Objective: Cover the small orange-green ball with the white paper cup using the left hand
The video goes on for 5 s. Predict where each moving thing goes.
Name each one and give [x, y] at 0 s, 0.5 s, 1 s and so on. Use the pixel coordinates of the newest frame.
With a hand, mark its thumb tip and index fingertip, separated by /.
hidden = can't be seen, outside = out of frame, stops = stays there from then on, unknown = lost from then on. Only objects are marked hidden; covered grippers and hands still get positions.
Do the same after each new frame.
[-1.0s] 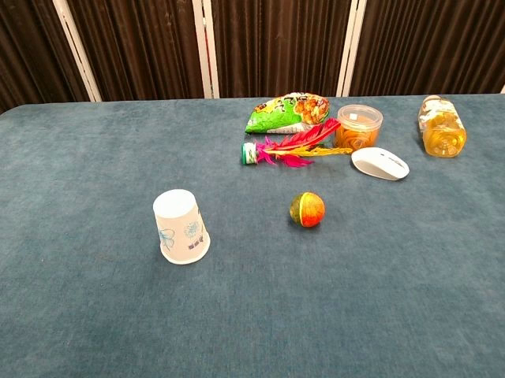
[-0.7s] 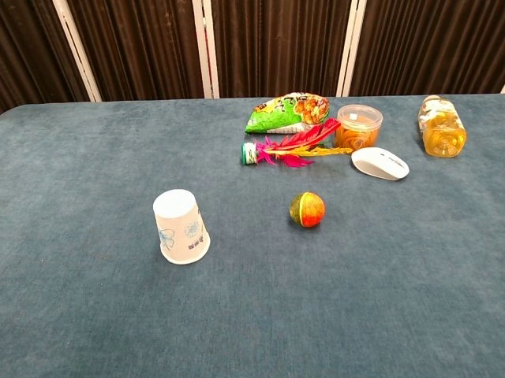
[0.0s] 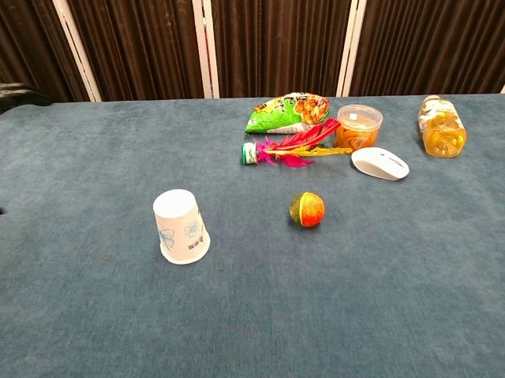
white paper cup: [181, 227] [181, 227] [181, 227] [179, 229] [199, 208] [253, 172] [303, 180] [307, 202] stops
left robot hand: [2, 211]/[50, 102] [132, 216]/[176, 136] [181, 235]/[212, 175] [186, 225]/[201, 187] [206, 203]/[220, 164] [263, 165]/[273, 126] [318, 173]/[324, 134] [320, 194]/[334, 146] [283, 192]/[308, 122] [170, 168]/[198, 88] outside

